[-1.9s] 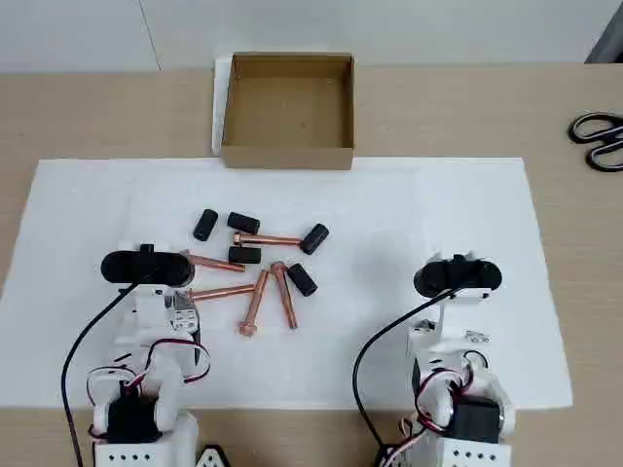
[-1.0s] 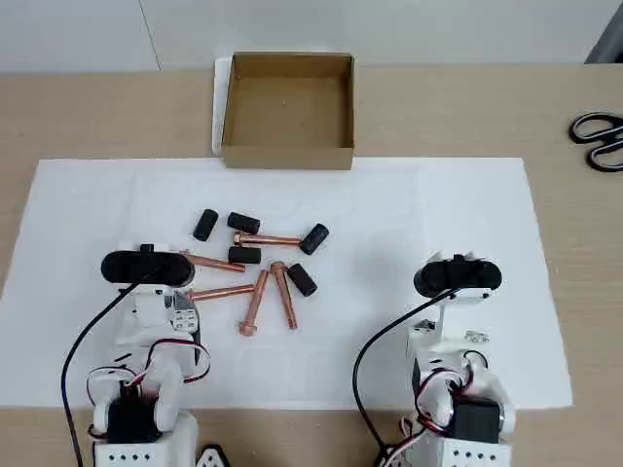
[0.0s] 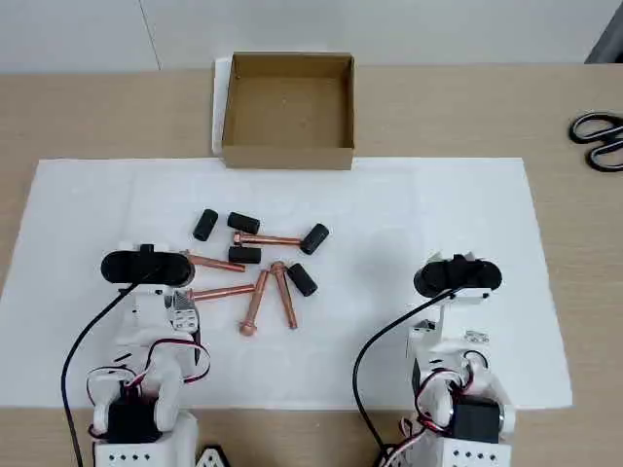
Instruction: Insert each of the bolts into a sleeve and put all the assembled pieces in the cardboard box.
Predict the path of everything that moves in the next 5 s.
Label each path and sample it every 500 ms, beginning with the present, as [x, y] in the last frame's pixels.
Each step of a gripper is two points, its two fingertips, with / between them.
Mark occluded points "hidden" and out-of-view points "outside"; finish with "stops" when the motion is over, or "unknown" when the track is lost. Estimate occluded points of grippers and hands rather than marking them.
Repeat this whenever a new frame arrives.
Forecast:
right gripper: [435, 291]/[444, 291] [435, 291]/[444, 291] [435, 291]/[444, 291] [435, 291]/[444, 291] [435, 291]/[444, 291] [435, 291]/[444, 291] [435, 291]/[444, 291] [435, 291]/[444, 291] [435, 291]/[444, 291] [435, 289]/[444, 289] [431, 279]/[440, 279]

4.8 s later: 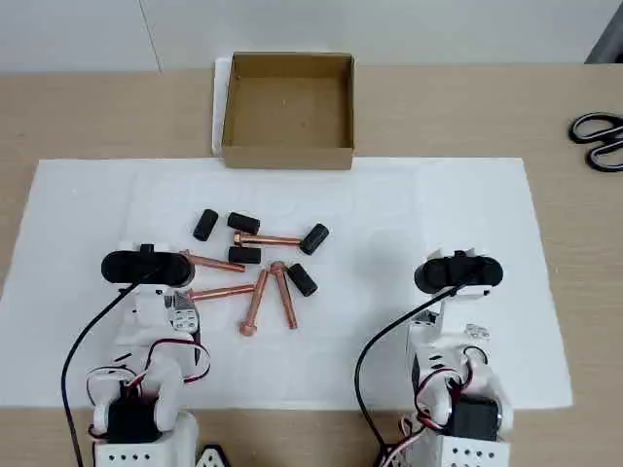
black sleeve: [314, 238] [314, 238] [314, 238] [314, 238] [314, 238] [314, 238] [318, 243] [325, 247] hidden hidden [392, 279]
left gripper: [165, 283]/[174, 283] [148, 265]/[157, 265] [130, 247]/[139, 247] [131, 241]/[140, 240] [133, 240]/[142, 239] [133, 239]/[142, 238] [133, 239]/[142, 238] [141, 242]/[150, 241] [165, 236]/[175, 235] [179, 248]/[195, 242] [197, 266]/[225, 245]
right gripper: [435, 288]/[444, 288] [425, 265]/[434, 265] [416, 243]/[424, 243] [347, 217]/[355, 219] [318, 218]/[336, 227] [303, 226]/[332, 244] [309, 234]/[330, 243] [314, 237]/[336, 244] [330, 219]/[352, 215] [343, 249]/[365, 241] [376, 273]/[398, 265]

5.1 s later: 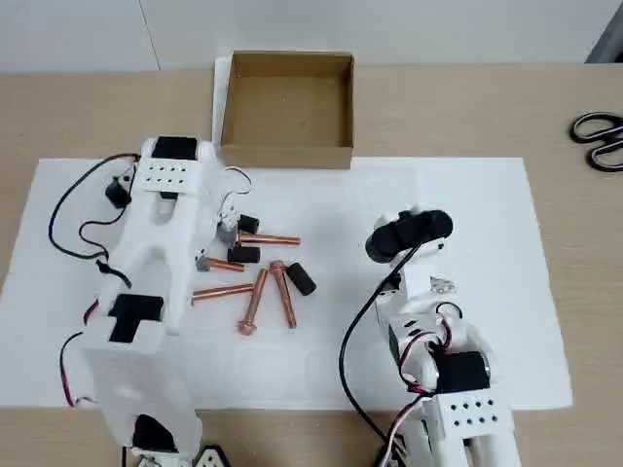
black sleeve: [392, 279] [392, 279] [393, 279] [373, 272] [361, 253] [357, 230] [339, 224] stops
copper bolt: [210, 262] [210, 262] [209, 273] [217, 239] [223, 194] [247, 169] [298, 170] [313, 188] [327, 204] [328, 206] [326, 198]
black sleeve: [244, 255] [228, 249] [245, 257] [248, 259] [248, 259] [248, 259] hidden hidden hidden hidden hidden
copper bolt: [218, 293] [218, 293] [214, 301] [214, 311] [214, 317] [214, 317] [214, 317] hidden hidden hidden hidden
left gripper: [201, 270]/[232, 245] [190, 276]/[213, 253] [193, 278]/[206, 265] [199, 235]/[211, 225] [199, 183]/[216, 174] [220, 155]/[244, 149] [272, 165]/[306, 161] [289, 180]/[323, 180] [305, 193]/[337, 197] [306, 193]/[339, 199] [303, 188]/[337, 190]
right gripper: [384, 276]/[405, 270] [384, 276]/[405, 270] [384, 276]/[406, 270] [363, 269]/[385, 260] [349, 248]/[372, 237] [342, 222]/[367, 211] [323, 218]/[348, 205] stops

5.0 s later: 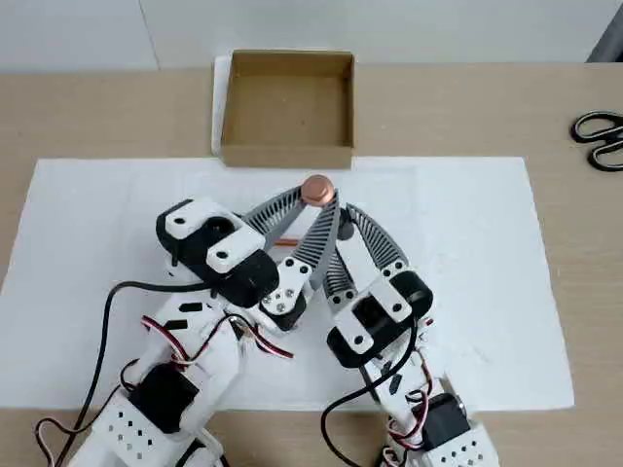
black sleeve: [342, 224] [340, 225] [339, 226] [340, 223] [354, 205] [347, 140] [322, 83] [315, 89] hidden hidden [329, 124]
copper bolt: [326, 198] [330, 207] [334, 215] [337, 222] hidden hidden [322, 80] [315, 84] hidden hidden [329, 123]
left gripper: [303, 188]/[337, 190] [302, 187]/[342, 201] [301, 186]/[347, 212] [283, 186]/[330, 218] [201, 189]/[222, 201] [135, 192]/[142, 192] [118, 193]/[125, 193] [118, 193]/[125, 193] [113, 194]/[120, 194] [83, 204]/[89, 204] [62, 219]/[68, 218]
right gripper: [324, 218]/[348, 203] [323, 218]/[347, 203] [322, 219]/[347, 203] [324, 216]/[350, 201] [341, 203]/[365, 191] [335, 141]/[358, 132] [311, 85]/[334, 80] [304, 90]/[327, 86] [304, 83]/[336, 83] [293, 109]/[326, 106] [278, 160]/[307, 151]

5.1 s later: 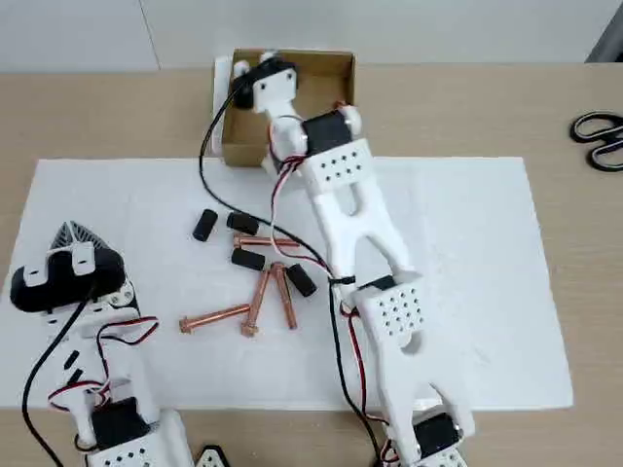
black sleeve: [302, 279] [302, 279] [302, 279] [298, 282] [300, 270] [304, 257] [361, 214] [379, 278] hidden hidden hidden
left gripper: [66, 222]/[72, 221] [66, 222]/[72, 222] [72, 226]/[78, 226] [73, 227]/[79, 227] [96, 229]/[104, 228] [123, 231]/[132, 229] [169, 241]/[178, 239] [237, 254]/[246, 255] [262, 265]/[272, 268] [266, 281]/[278, 282] [267, 287]/[294, 285]
right gripper: [276, 171]/[306, 161] [276, 239]/[303, 238] [280, 272]/[311, 263] [285, 287]/[307, 275] [289, 275]/[310, 265] [293, 260]/[315, 252] [350, 219]/[374, 210] [369, 280]/[392, 272] [404, 269]/[428, 262] [416, 260]/[440, 253] [416, 260]/[439, 253]

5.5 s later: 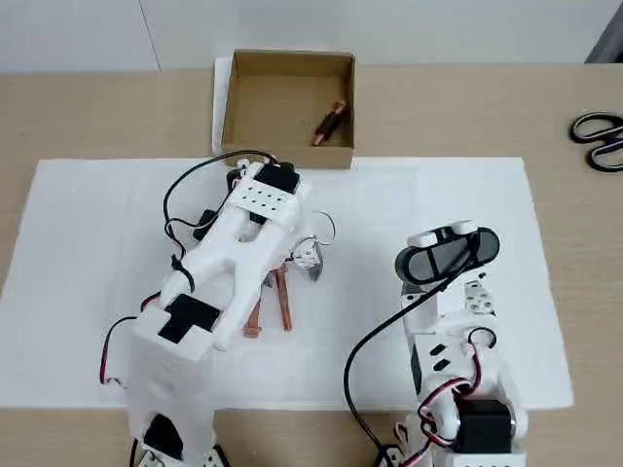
black sleeve: hidden hidden hidden [390, 210] [364, 220] [359, 223] [354, 222] [353, 220] [354, 221] [351, 226] [349, 230]
copper bolt: [283, 296] [289, 290] [306, 207] [286, 174] [311, 134] [334, 173] [336, 191] [340, 198] [350, 213] [351, 224] [349, 228]
left gripper: [271, 287]/[315, 281] [278, 279]/[297, 277] [296, 191]/[310, 190] [272, 154]/[294, 153] [288, 119]/[319, 119] [310, 158]/[340, 166] [313, 176]/[342, 187] [317, 185]/[347, 196] [331, 206]/[356, 221] [290, 175]/[312, 189] [242, 132]/[264, 145]
right gripper: [416, 260]/[439, 253] [416, 260]/[439, 253] [404, 255]/[427, 247] [380, 213]/[405, 204] [348, 215]/[374, 204] [343, 218]/[368, 206] [339, 217]/[362, 204] [336, 217]/[359, 203] [337, 216]/[361, 202] [334, 219]/[359, 206] [332, 223]/[356, 211]

